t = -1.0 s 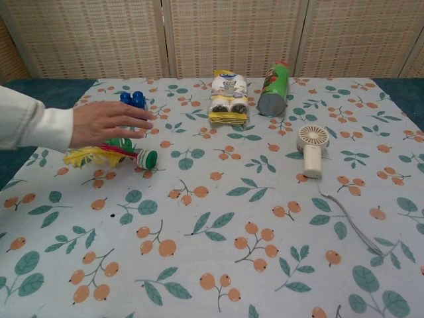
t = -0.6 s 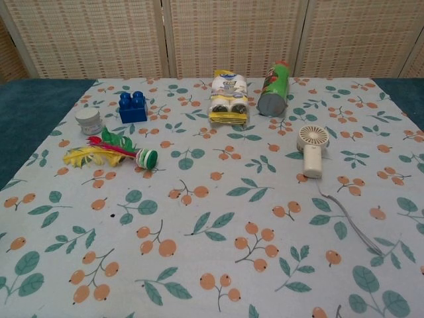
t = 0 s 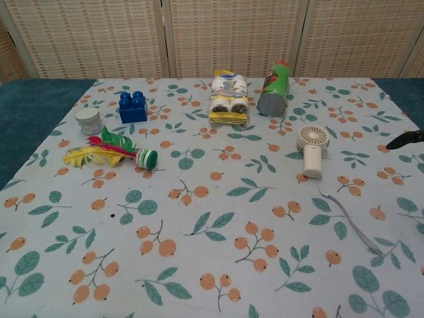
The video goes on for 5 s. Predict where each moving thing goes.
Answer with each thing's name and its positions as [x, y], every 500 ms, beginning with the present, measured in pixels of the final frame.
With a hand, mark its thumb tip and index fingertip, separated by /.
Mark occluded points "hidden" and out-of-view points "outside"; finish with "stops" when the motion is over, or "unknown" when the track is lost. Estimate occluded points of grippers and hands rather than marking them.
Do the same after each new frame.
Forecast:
right robot hand: [423, 170]/[387, 147] [380, 166]/[342, 149] [355, 165]/[325, 144] [353, 165]/[324, 145] [349, 166]/[320, 147] [344, 168]/[315, 148] [343, 165]/[315, 145] [344, 167]/[316, 146] [341, 166]/[314, 145] [342, 169]/[314, 145] [345, 169]/[317, 145]

